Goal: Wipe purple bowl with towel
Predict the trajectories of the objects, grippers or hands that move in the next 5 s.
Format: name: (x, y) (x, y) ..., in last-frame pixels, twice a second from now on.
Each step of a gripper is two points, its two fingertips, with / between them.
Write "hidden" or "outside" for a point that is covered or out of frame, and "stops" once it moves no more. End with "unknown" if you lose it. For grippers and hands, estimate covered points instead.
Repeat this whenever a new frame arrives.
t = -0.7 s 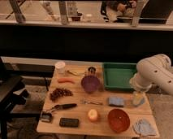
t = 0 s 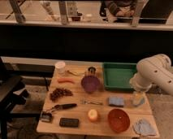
robot's right gripper: (135, 102)/(130, 82) (135, 102)/(130, 82) (135, 102)/(130, 82) (135, 102)/(130, 82) (134, 109)/(128, 88) (133, 113)/(126, 92) (134, 117)/(127, 96) (135, 121)/(128, 101) (134, 120)/(130, 109) (131, 117)/(130, 115) (130, 119)/(130, 117)

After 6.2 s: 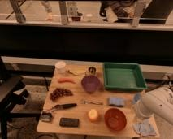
light blue towel: (144, 128) (144, 128) (144, 128) (144, 128) (144, 128) (144, 128) (144, 128) (144, 128) (144, 127) (142, 126) (140, 122)
robot's right gripper: (137, 126)/(130, 104) (144, 127)/(137, 105) (147, 128)/(141, 106) (146, 129)/(140, 108) (148, 130)/(142, 109) (149, 132)/(143, 110) (149, 132)/(142, 111) (149, 131)/(143, 113) (148, 129)/(143, 115) (146, 124)/(145, 120) (146, 120)/(145, 119)

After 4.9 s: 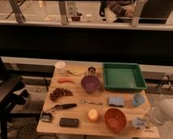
light blue towel: (140, 123) (141, 118) (133, 114) (124, 109) (116, 104) (108, 99) (100, 94) (96, 91) (98, 91) (99, 91) (101, 90)
robot's right gripper: (146, 121)/(145, 119) (146, 116)/(146, 115) (134, 106)/(134, 104) (116, 97)/(116, 96) (100, 94)/(99, 93) (93, 89)/(91, 88) (97, 88)/(92, 83) (99, 86)/(98, 85) (103, 85)/(102, 84) (105, 86)/(104, 85) (106, 86)/(105, 85)

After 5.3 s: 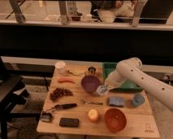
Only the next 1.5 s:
light blue towel: (102, 90) (106, 91) (106, 91) (100, 91)
robot's right gripper: (107, 86)/(106, 85) (110, 87)/(109, 86) (112, 89)/(109, 84) (107, 92)/(97, 80)

